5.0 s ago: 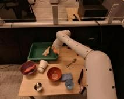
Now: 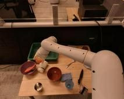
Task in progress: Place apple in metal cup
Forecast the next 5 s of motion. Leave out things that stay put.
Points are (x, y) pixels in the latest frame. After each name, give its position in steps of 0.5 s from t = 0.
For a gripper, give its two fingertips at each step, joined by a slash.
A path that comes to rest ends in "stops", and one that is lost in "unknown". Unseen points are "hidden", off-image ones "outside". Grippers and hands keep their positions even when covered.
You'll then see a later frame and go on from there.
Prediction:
red-yellow apple: (39, 60) (38, 62) (37, 63) (37, 65) (36, 67) (35, 68) (35, 70) (34, 72) (33, 74) (32, 75) (32, 77)
robot's right gripper: (37, 61)/(36, 61) (35, 64)/(34, 64) (33, 67)/(32, 67) (33, 70)/(31, 70) (32, 72)/(30, 72) (31, 73)/(30, 73) (30, 74)/(29, 74) (30, 75)/(29, 75) (30, 77)/(28, 77) (30, 78)/(29, 78) (30, 79)/(29, 79)

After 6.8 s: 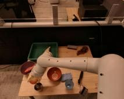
red-yellow apple: (34, 80) (34, 81) (34, 81) (34, 81) (34, 81) (35, 81) (36, 82) (36, 83) (36, 84) stops
robot's right gripper: (32, 82)/(31, 82) (32, 83)/(31, 83) (32, 83)/(31, 83) (32, 83)/(32, 83) (33, 83)/(32, 83) (34, 83)/(34, 83) (34, 85)/(33, 85) (34, 86)/(33, 86) (36, 86)/(32, 86) (41, 85)/(27, 86) (42, 84)/(27, 86)

